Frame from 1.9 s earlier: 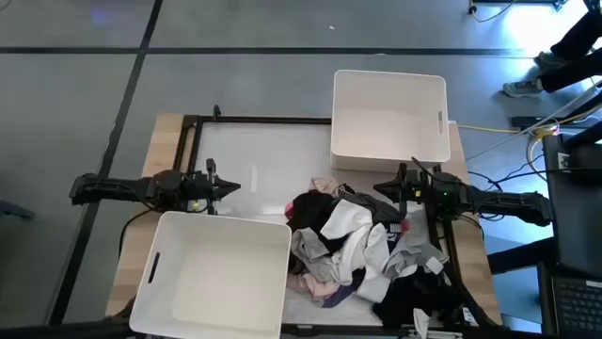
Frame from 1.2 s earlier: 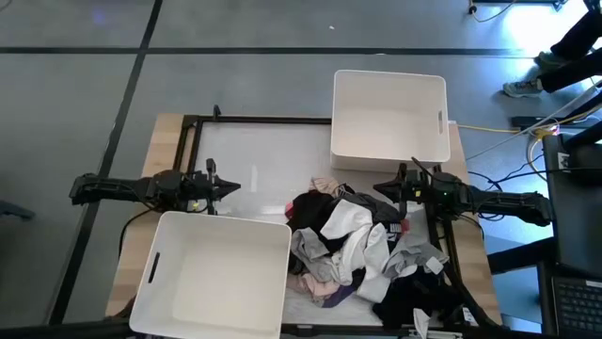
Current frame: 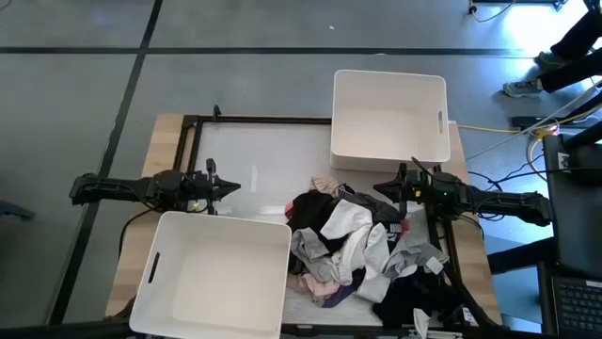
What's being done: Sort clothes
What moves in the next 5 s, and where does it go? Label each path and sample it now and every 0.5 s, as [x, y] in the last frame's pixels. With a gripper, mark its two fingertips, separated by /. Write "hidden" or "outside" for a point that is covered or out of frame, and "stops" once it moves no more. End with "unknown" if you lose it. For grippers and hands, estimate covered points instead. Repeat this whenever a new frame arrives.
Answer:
robot's left gripper: [241, 187]/[241, 187] [241, 187]/[241, 187] [241, 187]/[241, 187] [239, 183]/[239, 183] [230, 170]/[230, 171] [266, 166]/[266, 167] [316, 179]/[316, 179] [345, 196]/[345, 196] [354, 202]/[354, 204] [353, 193]/[351, 208] [351, 198]/[349, 213]
robot's right gripper: [373, 187]/[373, 187] [373, 187]/[373, 187] [373, 187]/[373, 187] [373, 186]/[373, 186] [374, 184]/[374, 183] [374, 185]/[374, 185] [378, 184]/[378, 183] [397, 170]/[397, 170] [402, 165]/[402, 164] [391, 167]/[391, 166] [390, 168]/[390, 167]

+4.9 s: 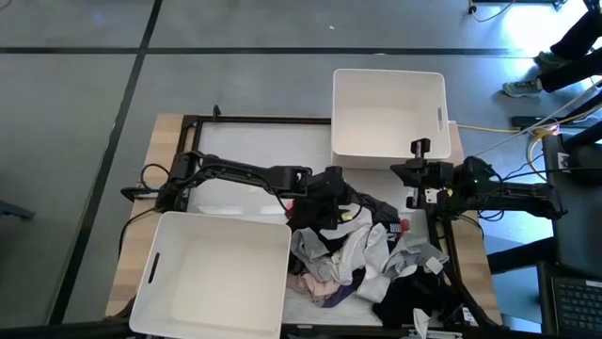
white cloth: [349, 229] [349, 229] [349, 229] [351, 232] [348, 203] [365, 151] [353, 109] [358, 111] [362, 129] [359, 136] [358, 138]
robot's left gripper: [351, 196]/[349, 210] [349, 204]/[346, 217] [349, 214]/[349, 214] [354, 197]/[354, 198] [365, 161]/[365, 161] [365, 107]/[365, 107] [346, 59]/[346, 59] [368, 87]/[369, 88] [372, 115]/[373, 118] [368, 134]/[368, 144] [365, 190]/[362, 201]

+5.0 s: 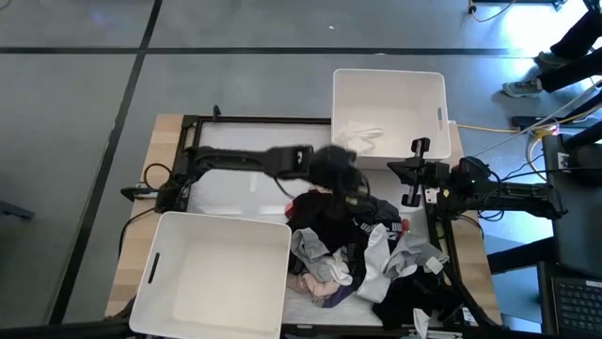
long white sock: [375, 265] [375, 265] [375, 265] [375, 265] [375, 265] [375, 265] [375, 264] [373, 238] [369, 182] [363, 120] [350, 99]
robot's left gripper: [365, 190]/[362, 201] [363, 215]/[360, 226] [366, 223]/[365, 233] [373, 227]/[372, 237] [374, 234]/[373, 243] [374, 236]/[374, 240] [373, 235]/[373, 235] [371, 198]/[371, 198] [367, 137]/[367, 138] [357, 84]/[357, 85] [348, 58]/[348, 59]

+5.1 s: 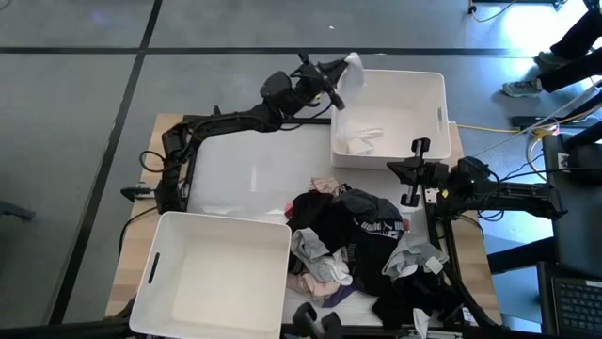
long white sock: [348, 95] [353, 116] [350, 132] [350, 136] stops
robot's left gripper: [350, 61]/[350, 61] [357, 88]/[358, 90] [345, 106]/[348, 117] [339, 119]/[341, 131] [342, 195]/[339, 207] [353, 226]/[348, 237] [357, 248]/[352, 258] [342, 259]/[336, 268] [338, 255]/[332, 264] [337, 262]/[336, 263] [346, 248]/[346, 248]

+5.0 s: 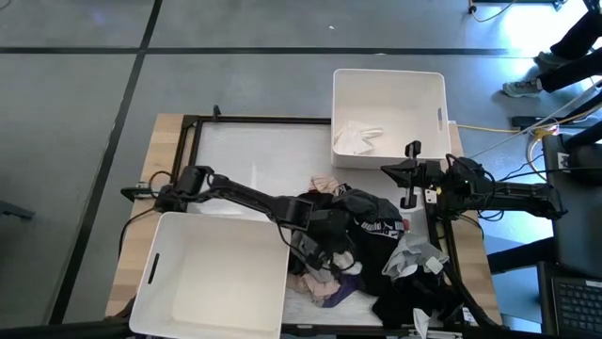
short white sock: [345, 262] [350, 224] [351, 208] [353, 205] [354, 204] [351, 202] [347, 187] [342, 167] [363, 115] [370, 110] [370, 122]
robot's left gripper: [345, 251]/[345, 251] [351, 208]/[351, 208] [353, 188]/[353, 188] [357, 186]/[357, 186] [357, 182]/[357, 182] [358, 181]/[357, 182] [330, 177]/[329, 189] [301, 177]/[301, 190] [285, 173]/[286, 185] stops
robot's right gripper: [381, 168]/[381, 168] [380, 175]/[380, 175] [367, 190]/[366, 176] [359, 200]/[355, 183] [356, 205]/[351, 188] [347, 197]/[346, 193] [347, 190]/[347, 190] [337, 160]/[337, 159] [368, 89]/[369, 88] [378, 87]/[379, 86] [381, 105]/[393, 97]

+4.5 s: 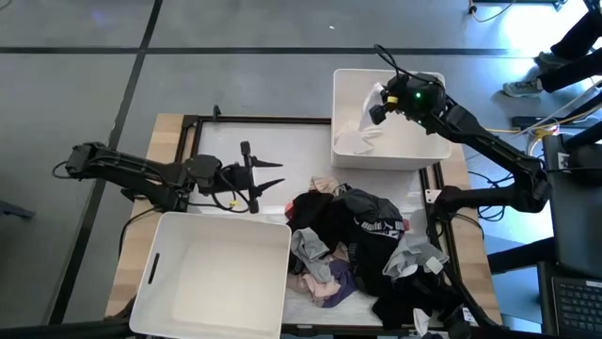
short white sock: [371, 110] [370, 123] [370, 136] [370, 143] [370, 143] [370, 143] [370, 143] [370, 143] [370, 143] hidden hidden
light gray sock: [401, 258] [401, 258] [401, 258] [401, 258] [401, 258] [401, 258] [399, 258] [397, 259] [395, 260] [387, 219] [378, 169]
robot's right gripper: [379, 88]/[380, 87] [382, 105]/[395, 97] [375, 134]/[386, 124] [367, 199]/[375, 187] [377, 260]/[388, 247] [399, 262]/[406, 246] [398, 264]/[401, 246] [397, 260]/[398, 252] [390, 253]/[390, 251] [375, 216]/[376, 215] [376, 156]/[377, 154]

